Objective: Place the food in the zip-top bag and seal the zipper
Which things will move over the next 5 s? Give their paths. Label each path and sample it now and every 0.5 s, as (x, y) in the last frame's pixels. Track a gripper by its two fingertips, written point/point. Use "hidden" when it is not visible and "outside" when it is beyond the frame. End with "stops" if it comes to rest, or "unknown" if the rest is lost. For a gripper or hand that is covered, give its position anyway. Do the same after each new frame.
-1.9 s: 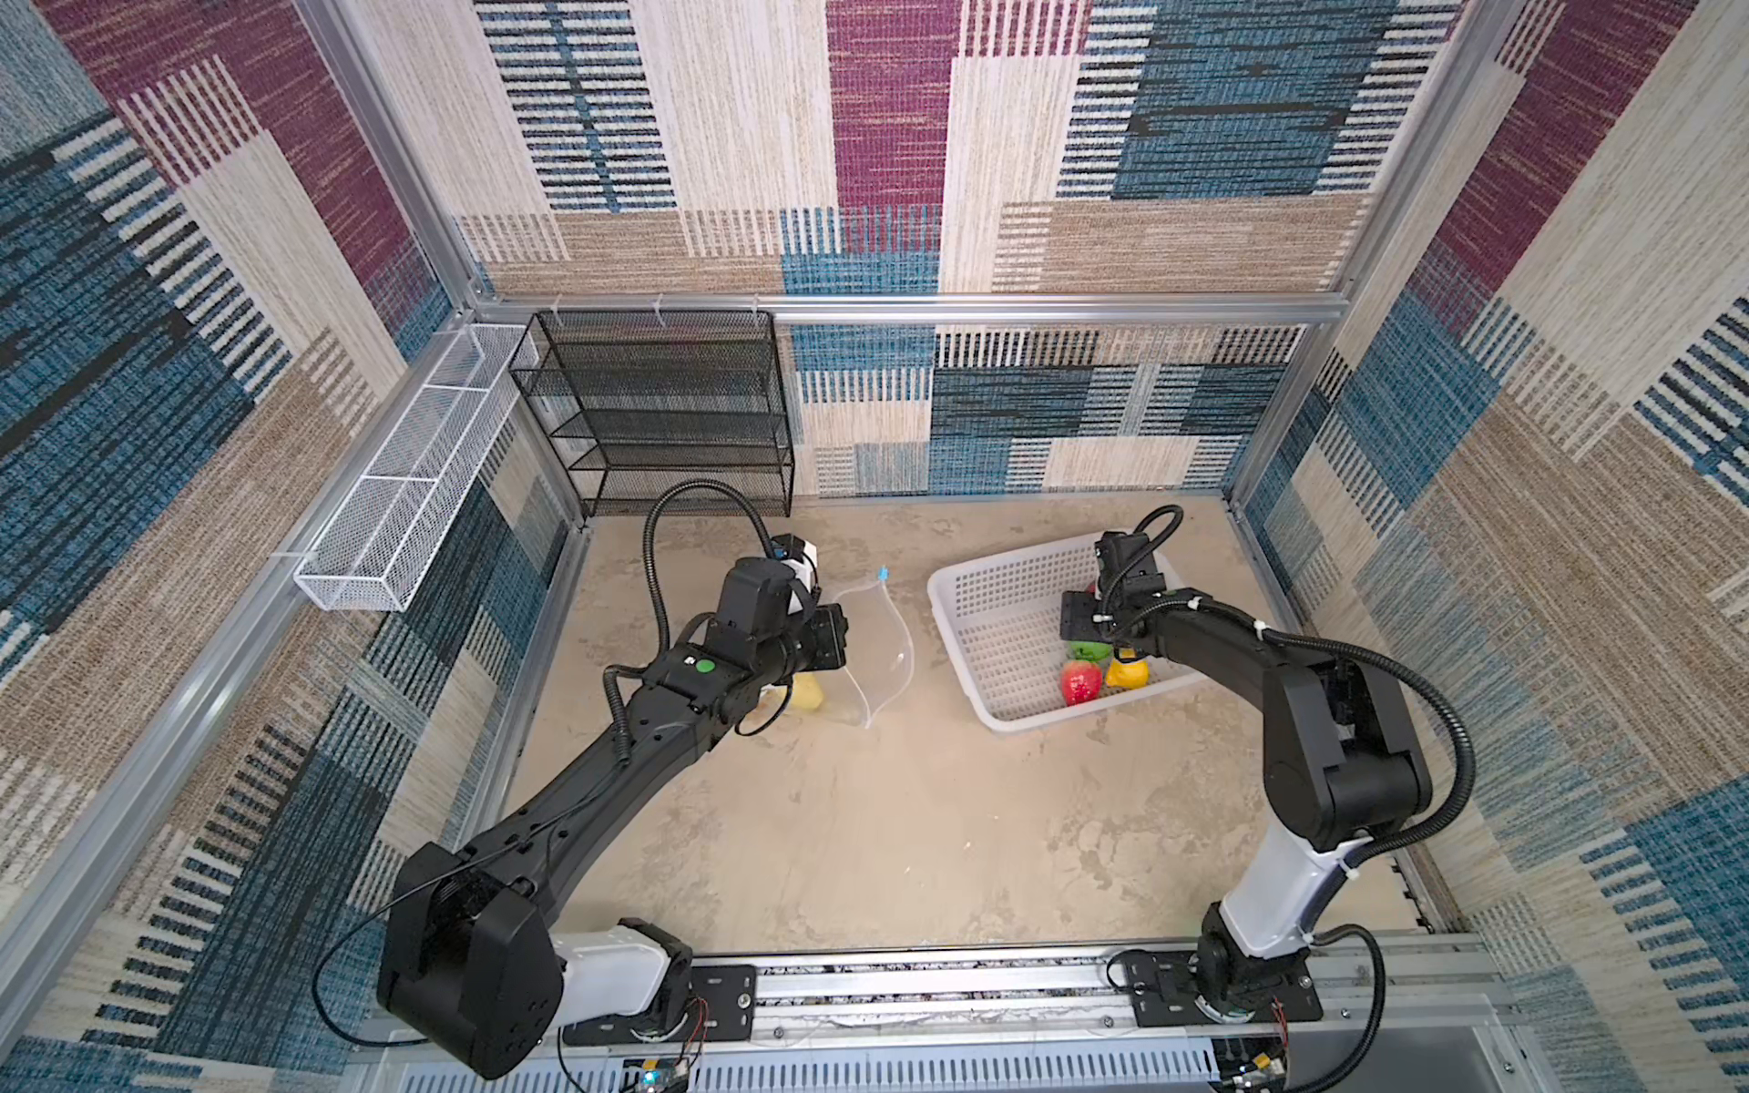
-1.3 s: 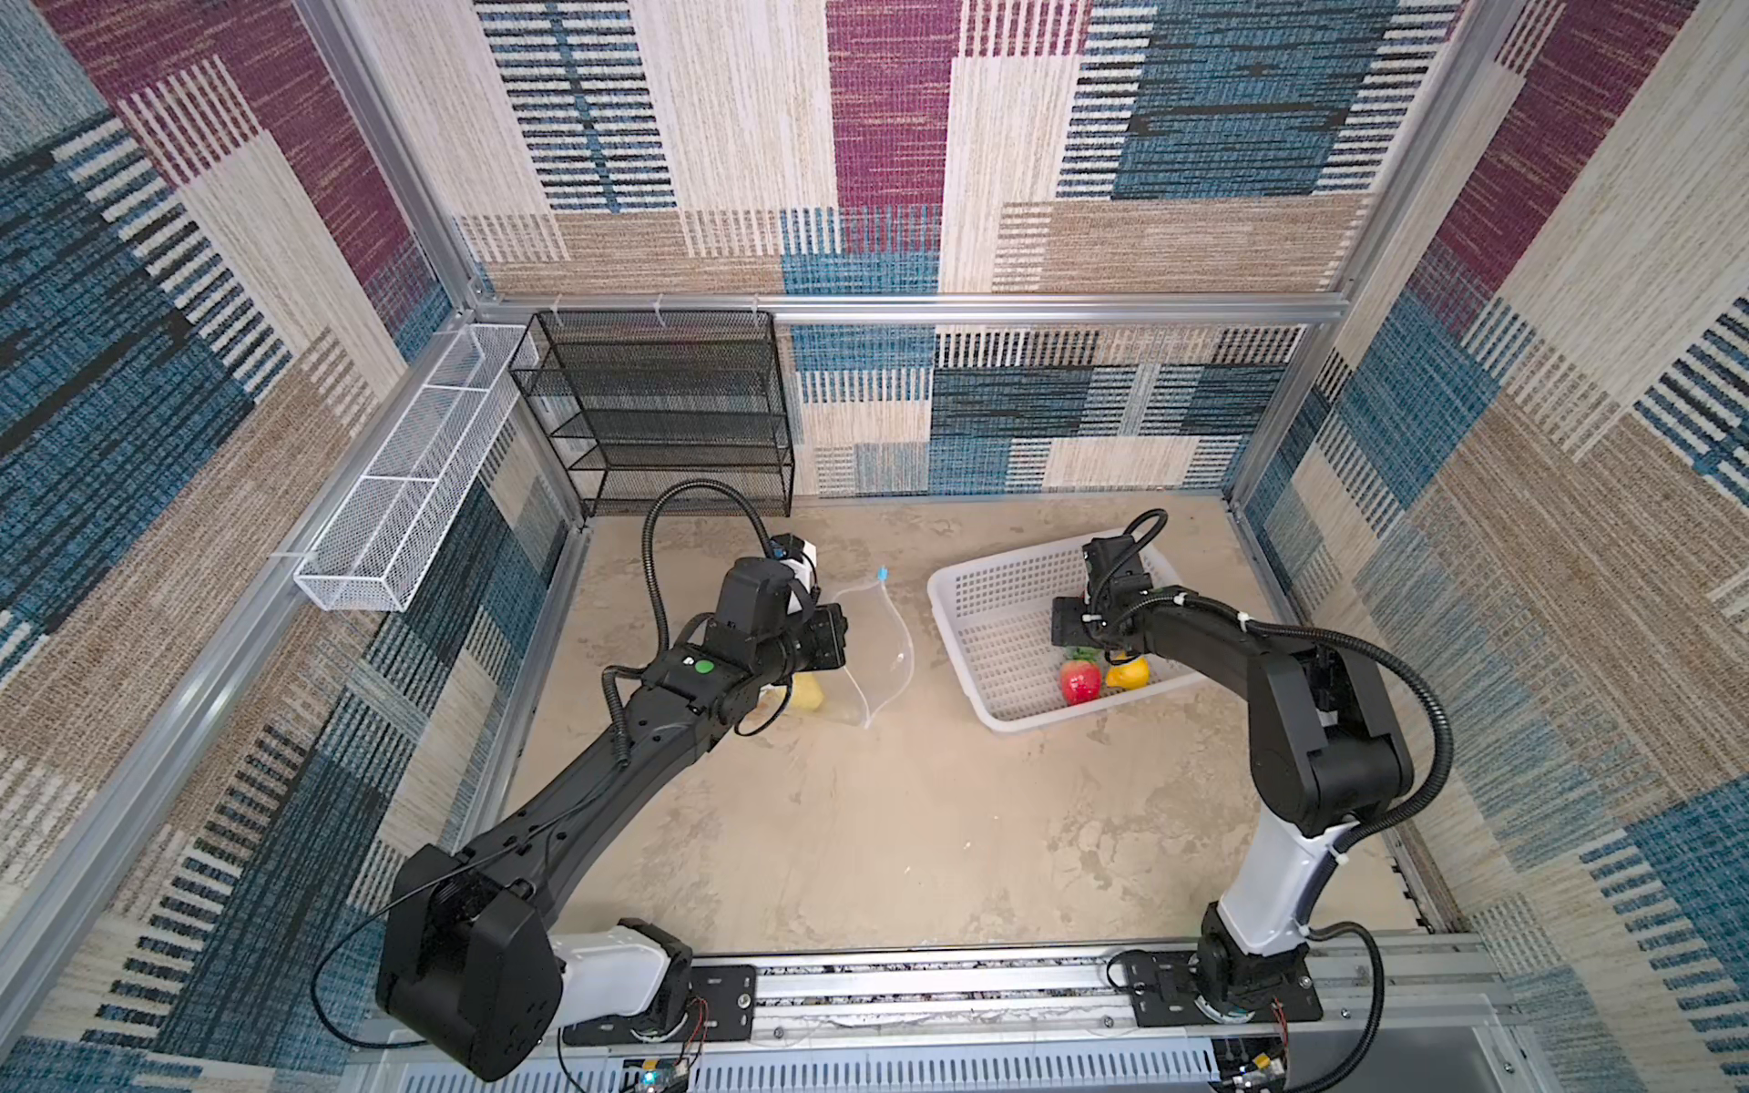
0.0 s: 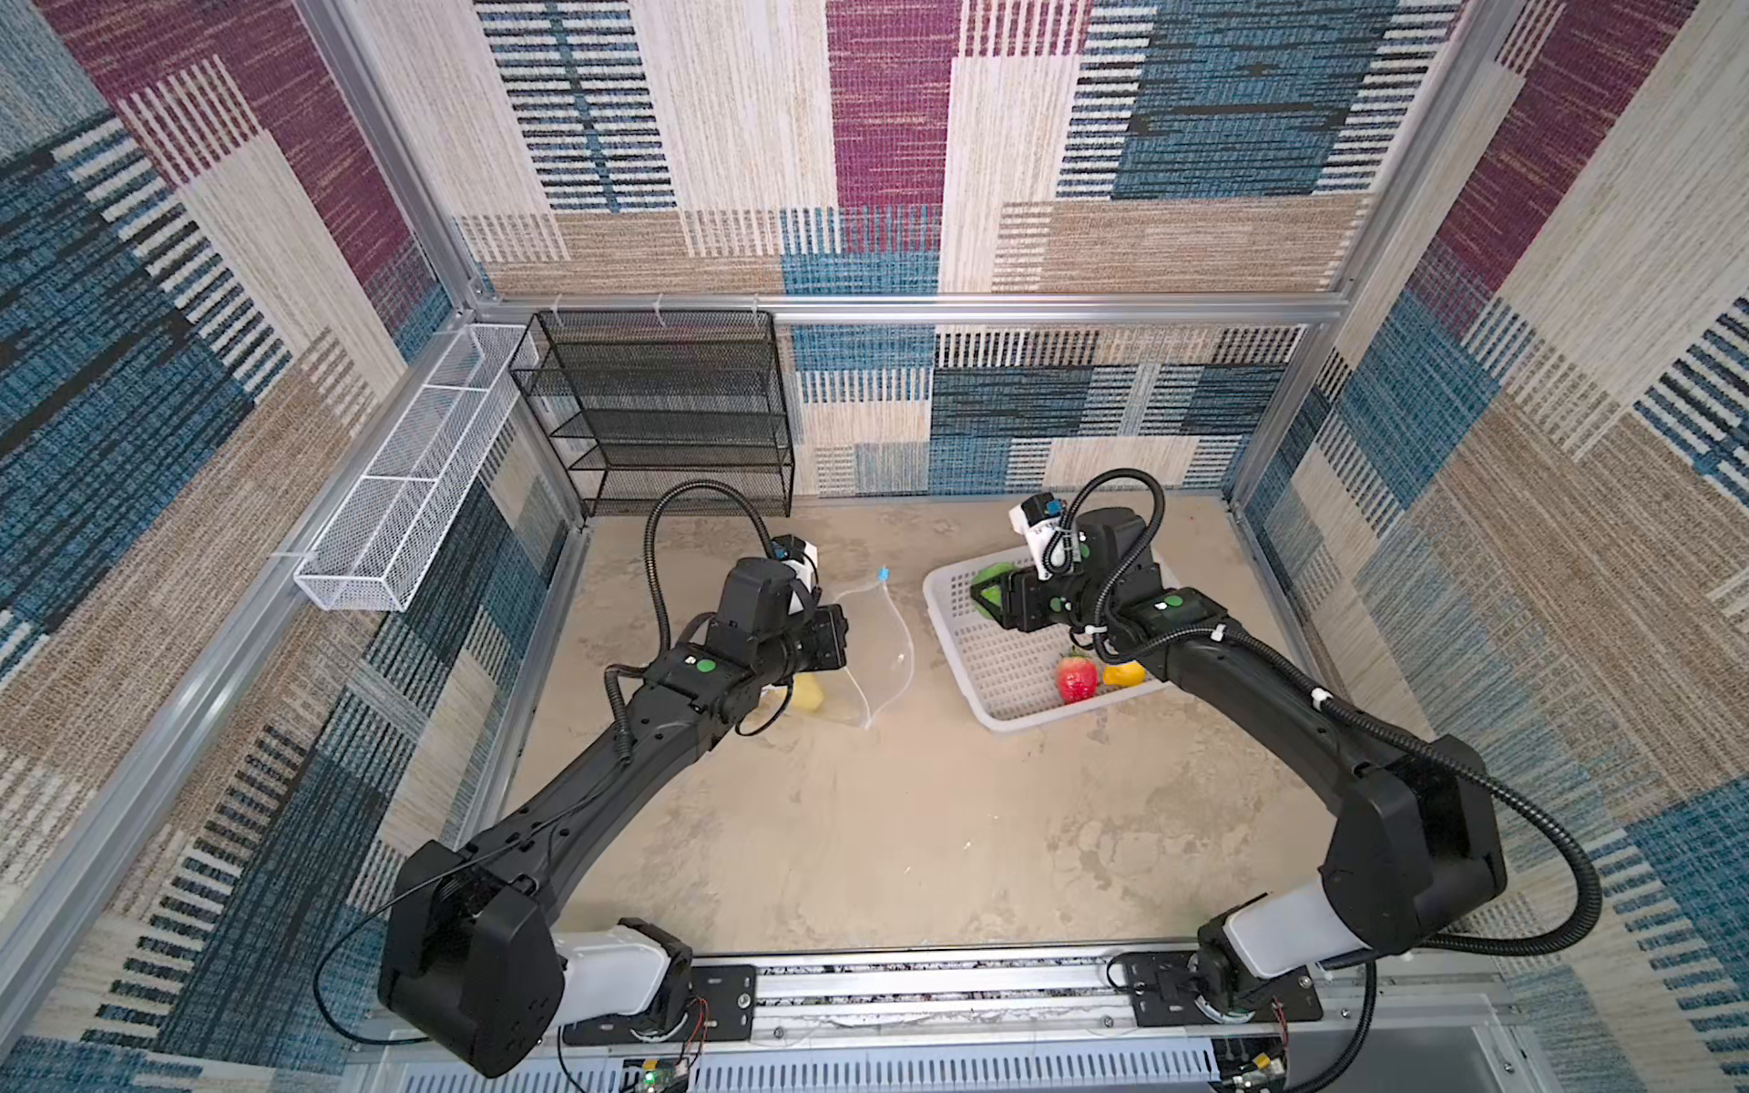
bright green vegetable: (995, 590) (911, 631) (868, 653) (830, 683) stops
robot's right gripper: (973, 592)/(1005, 584) (873, 642)/(897, 628) (847, 663)/(875, 649) (844, 657)/(883, 638) (897, 614)/(944, 599) (1040, 573)/(1094, 573) (1102, 604)/(1157, 606) (1085, 613)/(1134, 614) (1060, 610)/(1103, 615) stops

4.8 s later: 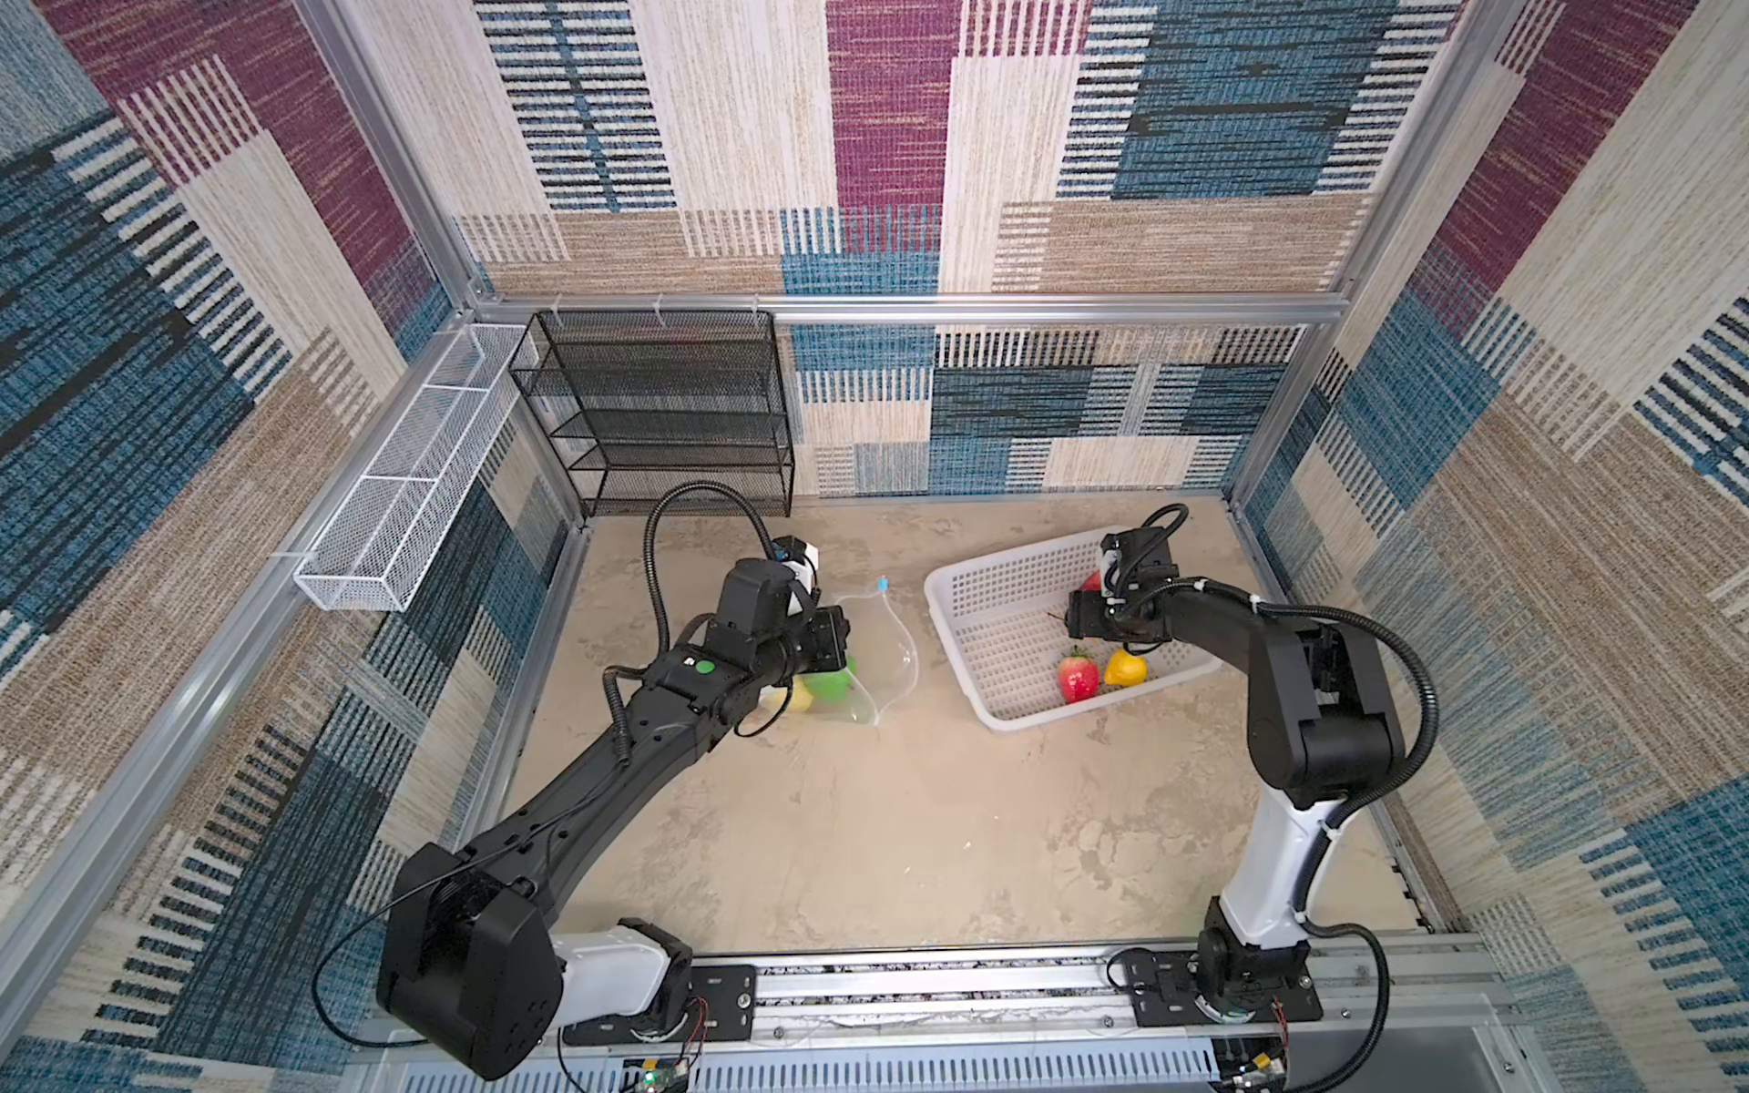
clear zip-top bag: (828, 656) (828, 656) (828, 656) (828, 656) (828, 656) (828, 656) (826, 657) (823, 659) (823, 659) (803, 607) (782, 637)
bright green vegetable: (828, 680) (828, 680) (828, 680) (828, 680) (828, 680) (828, 681) (826, 683) (822, 683) (820, 683) (812, 637) (760, 697)
orange-yellow pear: (1093, 623) (1091, 614) (1071, 598) (988, 616) (906, 646) (874, 659) (865, 675) (864, 674) (861, 672) (831, 604) (779, 724)
robot's left gripper: (847, 626)/(849, 626) (847, 626)/(848, 625) (847, 626)/(848, 625) (847, 626)/(849, 626) (848, 626)/(849, 626) (848, 626)/(849, 626) (840, 624)/(842, 623) (829, 621)/(830, 621) (827, 619)/(827, 618) (785, 572)/(786, 572) (745, 547)/(747, 547)
robot's right gripper: (1066, 620)/(1111, 623) (1070, 621)/(1100, 623) (1068, 591)/(1098, 592) (961, 608)/(989, 599) (880, 653)/(905, 640) (853, 652)/(880, 644) (849, 647)/(887, 634) (894, 662)/(921, 654) (902, 661)/(902, 661) (865, 570)/(865, 570) (848, 576)/(848, 576)

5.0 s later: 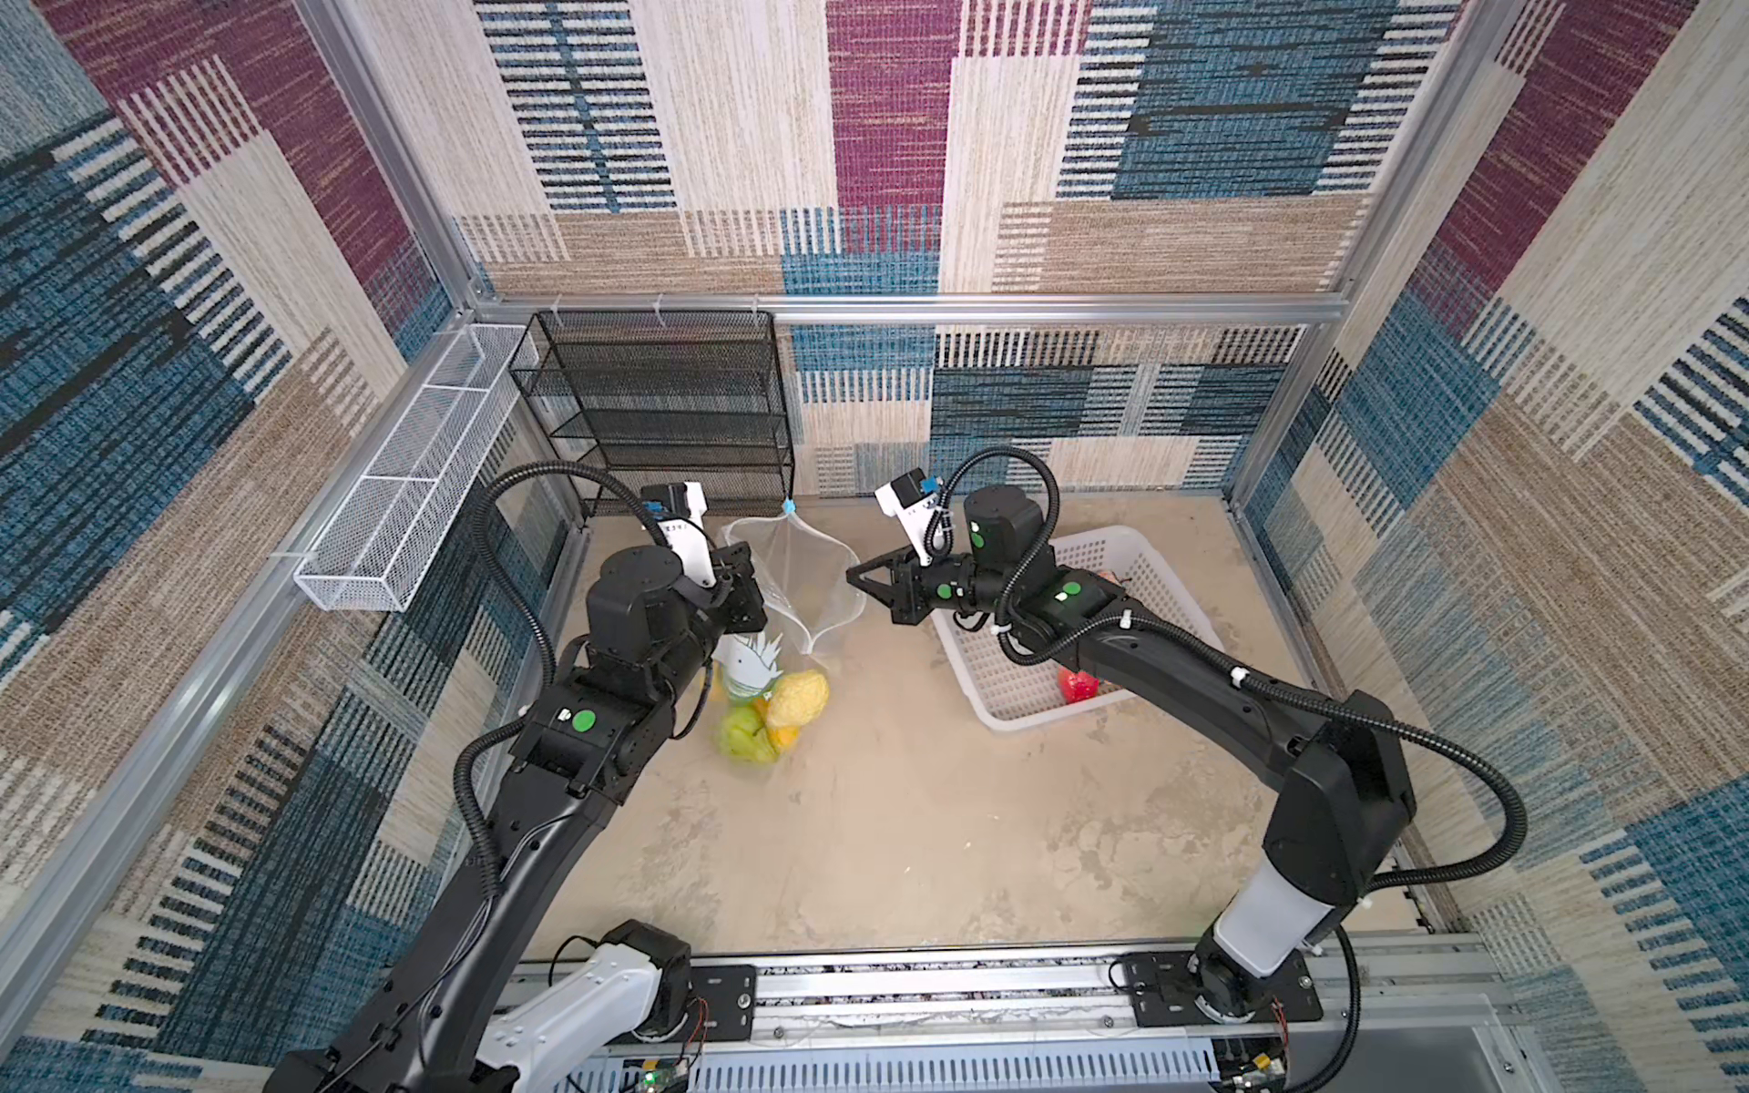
clear zip-top bag: (782, 637) (804, 653) stops
yellow lemon: hidden hidden hidden (1121, 666) (1110, 663) (1100, 660) (1103, 665) (1110, 677) (1098, 674) (1089, 669) (1072, 639)
robot's left gripper: (745, 547)/(747, 547) (806, 582)/(807, 582) (847, 601)/(847, 601) stops
robot's right gripper: (848, 576)/(848, 576) (882, 638)/(882, 638) (944, 594)/(983, 585) (1077, 605)/(1136, 610) (1098, 650)/(1147, 655) (1065, 634)/(1101, 640) (1068, 635)/(1114, 642) (1087, 651)/(1138, 658) (1067, 664)/(1110, 673) (1061, 660)/(1098, 668) (1075, 632)/(1107, 638)

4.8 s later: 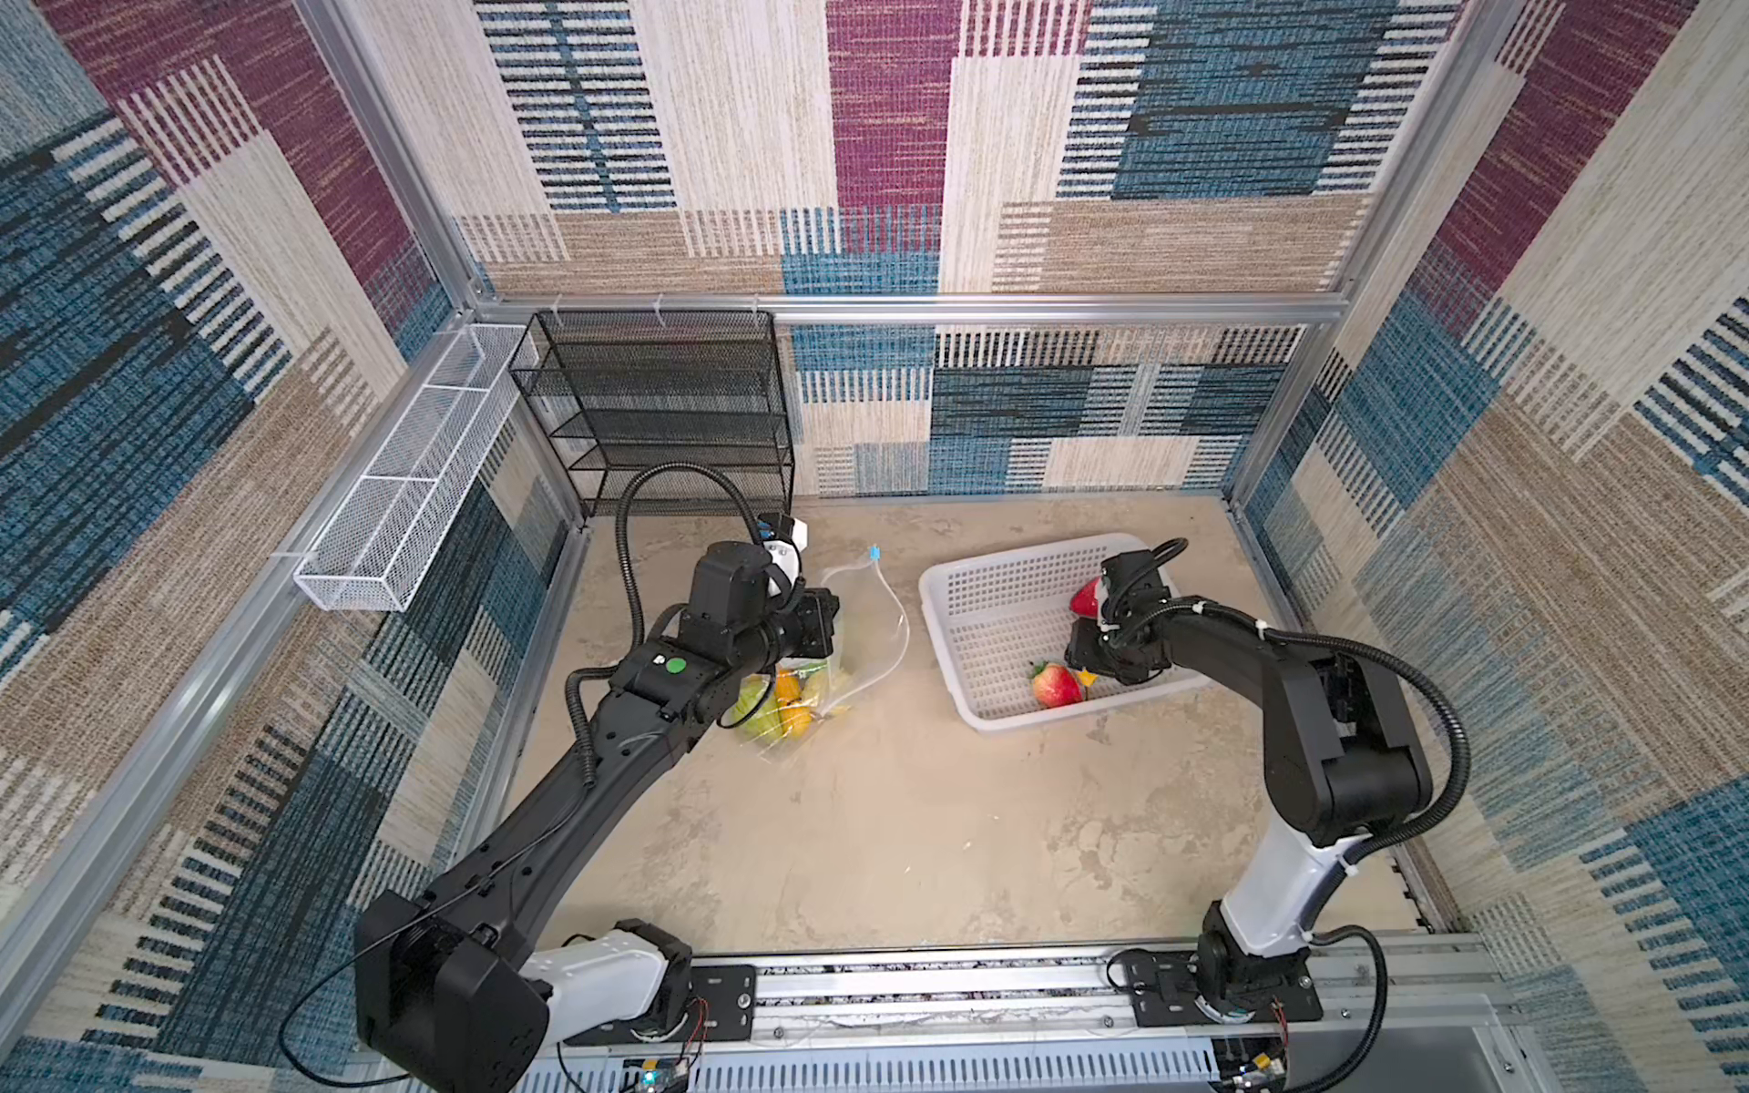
yellow lemon: (1088, 667) (1049, 598) (922, 605) (877, 611) (864, 635) (862, 652) stops
robot's right gripper: (1068, 656)/(1099, 663) (1033, 598)/(1063, 599) (888, 601)/(910, 590) (855, 604)/(880, 599) (845, 633)/(875, 629) (846, 622)/(890, 615) (982, 564)/(1036, 567) (1083, 588)/(1138, 602) (1078, 583)/(1128, 599) stops

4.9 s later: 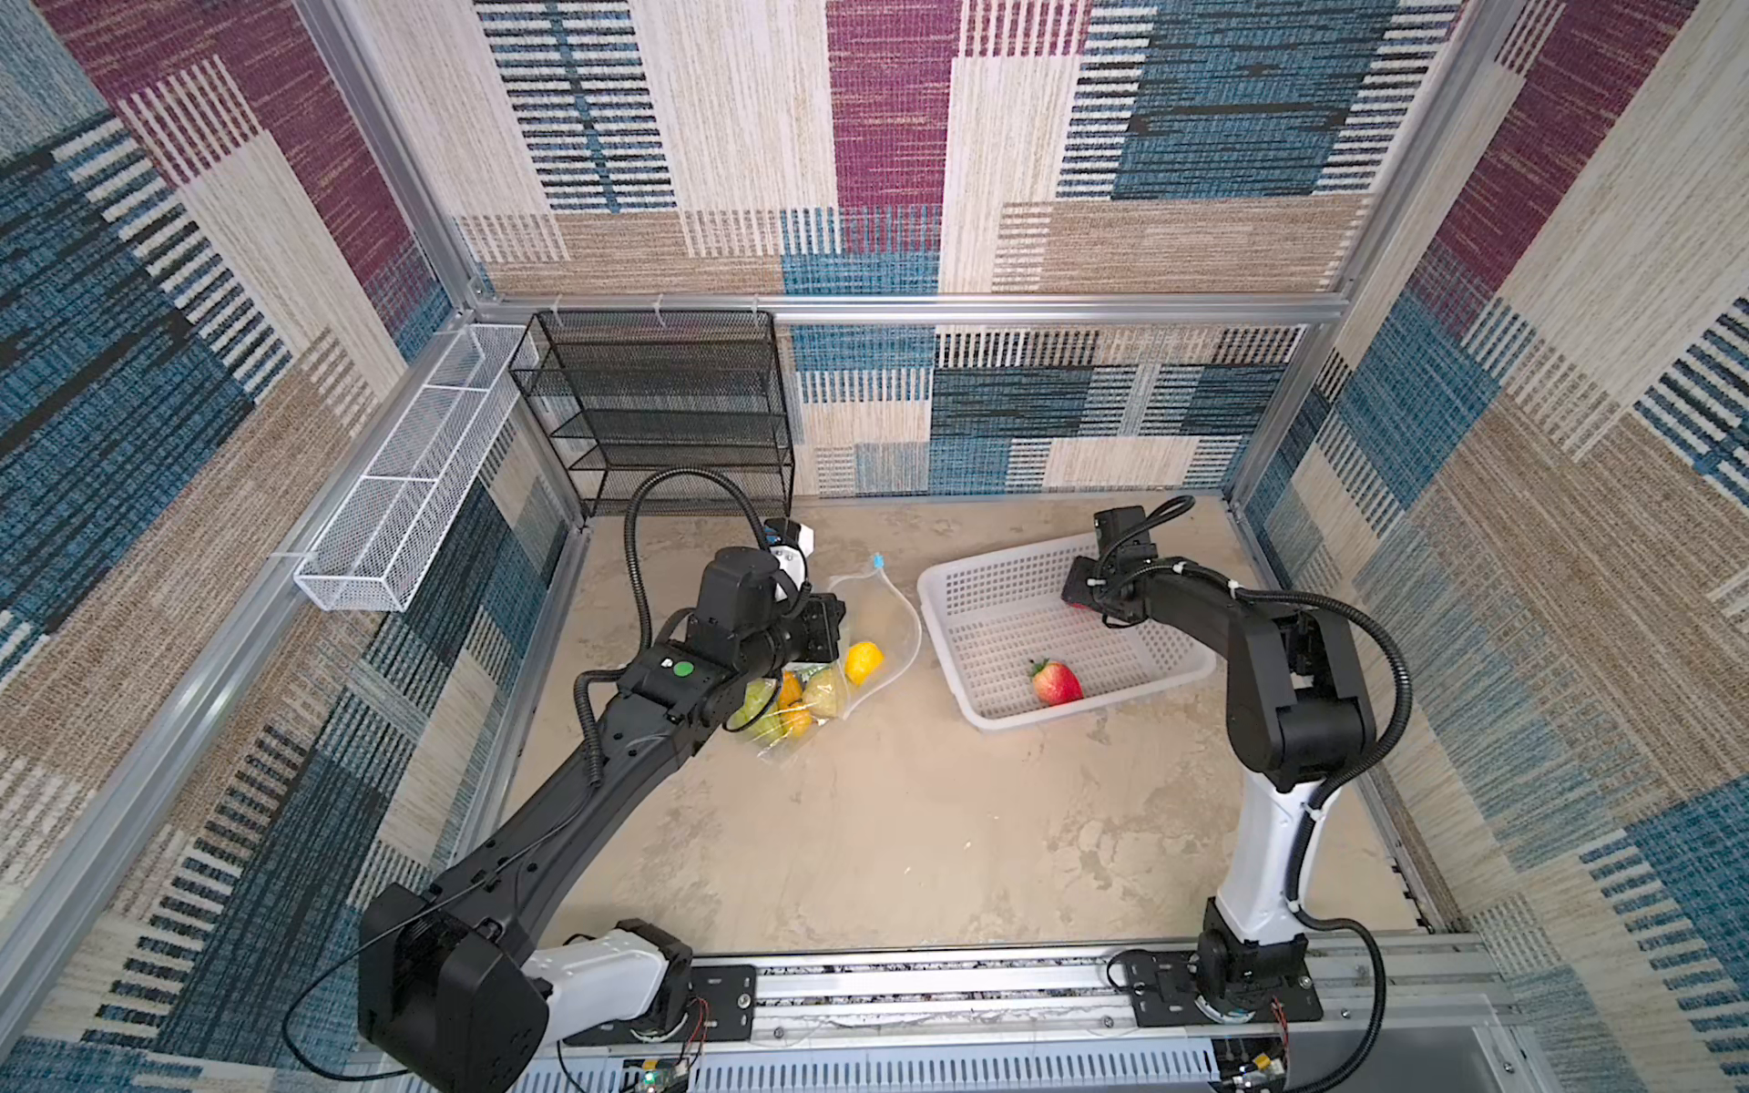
red apple: (1088, 593) (1096, 618) (1097, 620) (1087, 616) (1074, 612) (1076, 613) (1076, 608) (1037, 590) (923, 623) (881, 625) (863, 641)
robot's right gripper: (1075, 585)/(1115, 599) (1087, 611)/(1134, 625) (1085, 614)/(1138, 632) (1061, 604)/(1118, 620) (1047, 578)/(1101, 589) (1061, 591)/(1114, 601) (1069, 598)/(1101, 606) (1019, 560)/(1049, 562) (896, 614)/(918, 603) (840, 599)/(865, 593) (844, 626)/(878, 620)

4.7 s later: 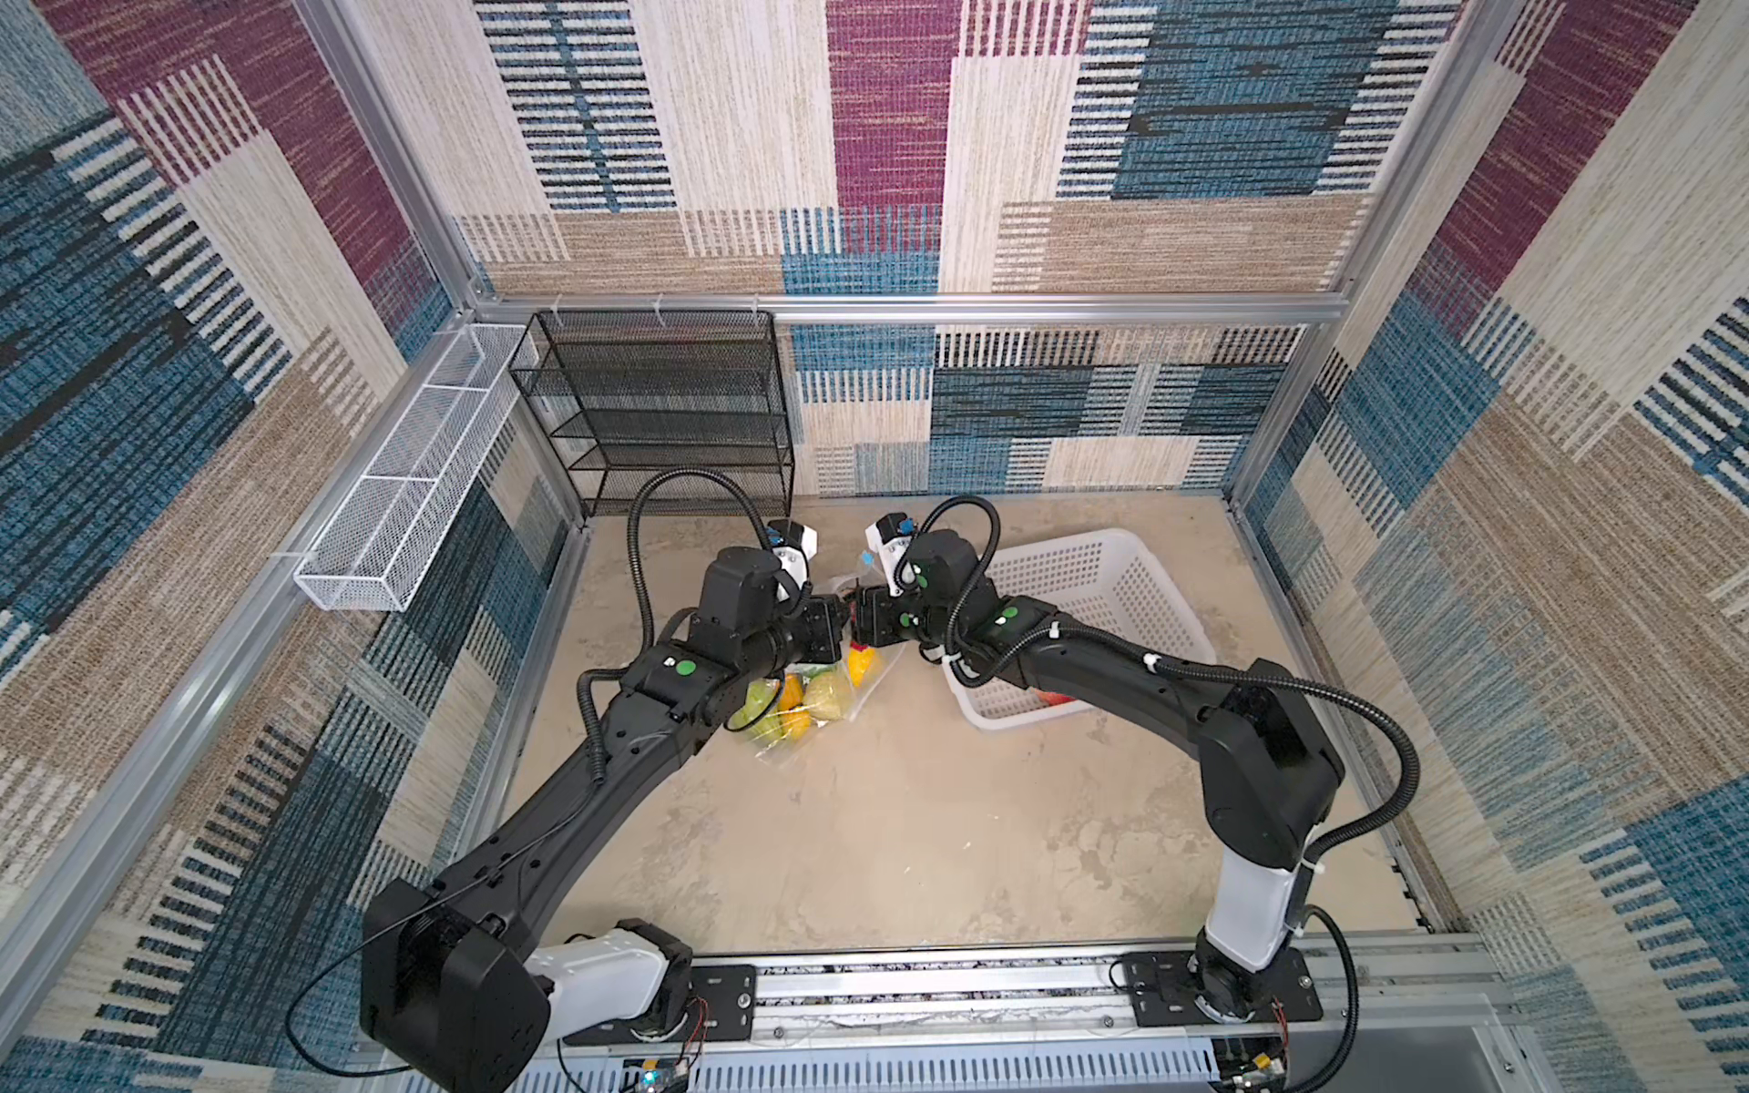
red apple: (864, 626) (862, 652) (860, 672) stops
red and yellow peach: (1055, 680) hidden hidden (1055, 680) (1055, 680) (1057, 680) (1068, 680) (1068, 678) (1050, 638) (1001, 592) (904, 624)
robot's right gripper: (834, 608)/(863, 603) (839, 633)/(879, 626) (842, 611)/(889, 598) (946, 601)/(997, 584) (1010, 656)/(1067, 637) (1022, 688)/(1082, 667) (1045, 690)/(1100, 679) (1046, 686)/(1084, 680) (1041, 649)/(1076, 644) (973, 584)/(1002, 575) (869, 635)/(892, 621)

